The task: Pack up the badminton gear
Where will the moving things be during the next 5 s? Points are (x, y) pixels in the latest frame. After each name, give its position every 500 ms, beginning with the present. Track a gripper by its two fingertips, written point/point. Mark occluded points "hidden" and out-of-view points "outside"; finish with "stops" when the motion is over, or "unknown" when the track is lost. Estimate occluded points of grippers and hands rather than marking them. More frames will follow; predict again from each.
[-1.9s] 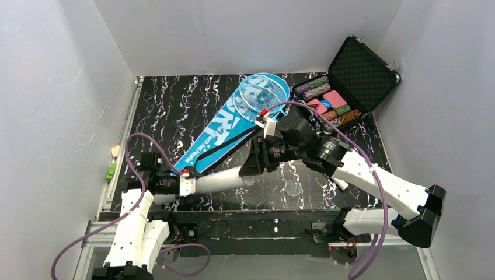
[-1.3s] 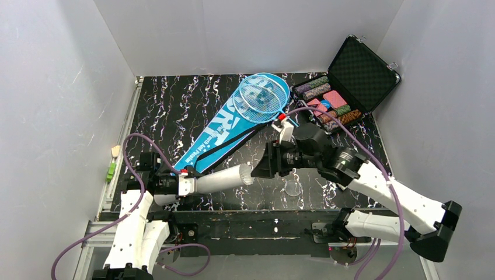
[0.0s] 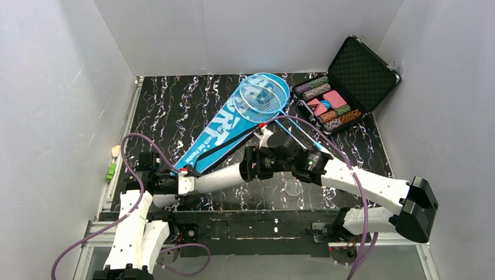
clear round tube lid: (292, 188) (292, 188) (292, 189) (292, 190) (292, 190) (275, 178) (256, 171) (249, 173) (247, 174) stops
right gripper: (240, 167)/(244, 180) (269, 155)/(274, 159) (276, 167)/(284, 170) (280, 179)/(292, 181) (284, 189)/(299, 189) (270, 177)/(278, 179) (255, 170)/(255, 174) (248, 172)/(249, 175) (245, 173)/(246, 177) stops

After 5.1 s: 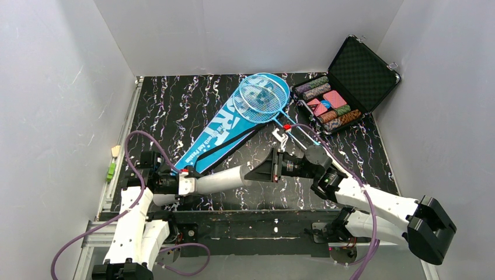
white shuttlecock tube: (203, 185) (202, 184) (200, 179) (189, 157) (170, 145) (167, 146) (171, 149) stops
clear round tube lid: (245, 175) (244, 173) (243, 160) (224, 124) (194, 107) (190, 110) (200, 114) (195, 111) (196, 112) stops
left gripper: (194, 178)/(198, 196) (193, 176)/(197, 194) (193, 170)/(199, 188) (184, 147)/(195, 161) (170, 128)/(184, 137) (171, 121)/(175, 132) (198, 127)/(190, 144) (227, 145)/(219, 159) (226, 146)/(219, 157) (224, 146)/(217, 155) (221, 149)/(214, 157)
right gripper: (244, 176)/(245, 179) (241, 174)/(242, 178) (242, 166)/(244, 170) (263, 146)/(266, 151) (278, 148)/(284, 153) (285, 137)/(291, 147) (289, 118)/(292, 132) (285, 113)/(289, 126) (287, 113)/(290, 126) (289, 114)/(292, 126) (290, 117)/(293, 129)

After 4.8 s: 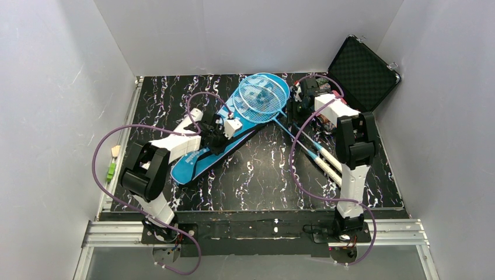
blue badminton racket 1: (288, 133) (279, 139) stops
blue badminton racket 2: (295, 125) (289, 132) (283, 136) (281, 137) (280, 139) (281, 139) stops
left gripper: (223, 145)/(216, 154) (219, 155)/(212, 162) (218, 156)/(212, 164) (218, 157)/(213, 165) (218, 157)/(213, 165) (218, 158)/(212, 165) (226, 151)/(218, 163) (224, 155)/(217, 163) (220, 153)/(216, 160) (216, 149)/(212, 154) (213, 151)/(209, 157)
right gripper: (290, 114)/(293, 127) (289, 121)/(294, 133) (277, 129)/(287, 138) (274, 135)/(285, 139) (278, 139)/(285, 140) (281, 140)/(287, 141) (282, 137)/(292, 139) (272, 129)/(282, 138) (252, 133)/(259, 145) (244, 131)/(251, 145) (242, 132)/(249, 143)

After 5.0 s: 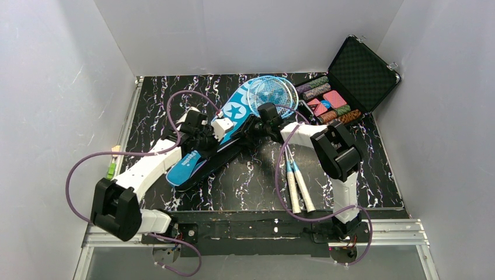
blue racket bag: (226, 132) (221, 138) (209, 146) (203, 151) (199, 156) (194, 156) (191, 153) (192, 150) (195, 149) (195, 152) (195, 154)
left gripper: (213, 151)/(209, 156) (215, 157)/(211, 162) (217, 155)/(213, 161) (215, 156)/(211, 161) (205, 153)/(201, 158) (194, 147)/(190, 152) (187, 141)/(184, 146) stops
right gripper: (242, 132)/(249, 143) (237, 136)/(243, 144) (234, 133)/(239, 141) (232, 130)/(236, 138) (226, 123)/(229, 131) (218, 115)/(221, 127) (217, 118)/(223, 128) (226, 119)/(237, 128) (238, 112)/(246, 124) (239, 120)/(238, 133) (240, 122)/(241, 134)

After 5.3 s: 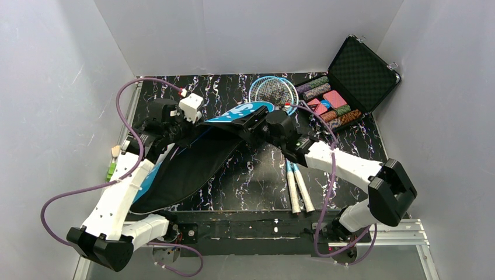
blue racket bag: (195, 155) (195, 155) (195, 154) (194, 154) (194, 160) (193, 167) (193, 169) (193, 166) (189, 154) (187, 149) (187, 147)
left gripper: (188, 140)/(184, 145) (188, 140)/(184, 145) (188, 141)/(184, 146) (188, 142)/(184, 148) (189, 144)/(185, 149) (192, 151)/(188, 156) (192, 152)/(188, 158) (190, 150)/(186, 155) (180, 139)/(176, 144) (174, 134)/(171, 140) (174, 134)/(170, 139)
right gripper: (241, 122)/(242, 135) (237, 125)/(238, 137) (237, 124)/(239, 135) (244, 120)/(246, 127) (245, 115)/(249, 124) (246, 116)/(251, 125) (239, 117)/(245, 127) (227, 117)/(235, 128) (242, 113)/(254, 126) (267, 126)/(280, 134) (283, 145)/(294, 149)

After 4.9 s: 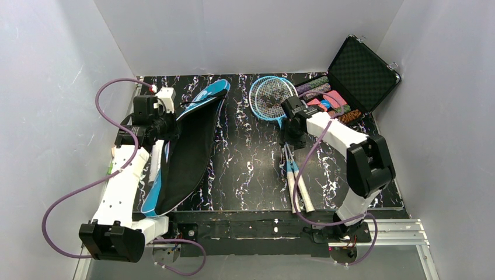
clear round tube lid: hidden hidden (177, 104) hidden hidden hidden hidden hidden hidden hidden (167, 102)
blue racket bag: (187, 147) (189, 147) (189, 148) (189, 148) (188, 148) (188, 148) (188, 148) (190, 147) (198, 144) (207, 141) (212, 139)
blue badminton racket 2: (284, 138) (284, 138) (283, 137) (274, 143) (265, 152) (264, 154) (265, 154) (263, 157) (256, 174) (249, 190) (244, 200)
left gripper: (174, 134)/(170, 139) (176, 135)/(172, 140) (176, 135)/(172, 141) (176, 135)/(172, 141) (176, 135)/(172, 141) (176, 135)/(172, 141) (176, 135)/(172, 141) (178, 135)/(174, 141) (188, 134)/(184, 139) (199, 133)/(195, 138) (205, 132)/(201, 138)
right gripper: (283, 145)/(295, 149) (285, 147)/(293, 148) (285, 142)/(291, 143) (276, 146)/(282, 147) (263, 160)/(273, 160) (258, 160)/(272, 161) (260, 147)/(271, 149) (262, 157)/(268, 157) (253, 170)/(259, 170) (244, 184)/(249, 183) (238, 192)/(244, 191)

